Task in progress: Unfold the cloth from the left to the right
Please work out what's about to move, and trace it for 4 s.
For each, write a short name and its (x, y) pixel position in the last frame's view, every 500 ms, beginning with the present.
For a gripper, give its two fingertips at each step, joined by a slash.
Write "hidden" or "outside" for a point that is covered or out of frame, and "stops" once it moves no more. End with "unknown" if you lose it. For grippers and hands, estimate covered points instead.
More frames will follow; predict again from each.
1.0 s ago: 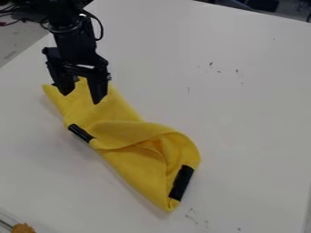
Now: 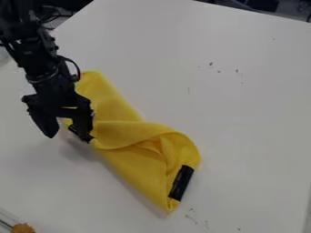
yellow cloth with black tape: (128, 136) (128, 137) (129, 138) (132, 136) (135, 133) (138, 130) (141, 129) (144, 127) (146, 126)
black robot gripper: (51, 138)/(85, 141) (58, 138)/(85, 139) (67, 136)/(74, 136) (77, 117)/(84, 118) (113, 89)/(120, 91) (142, 77)/(149, 78) (151, 74)/(160, 76) (156, 70)/(168, 74) (161, 67)/(176, 72)

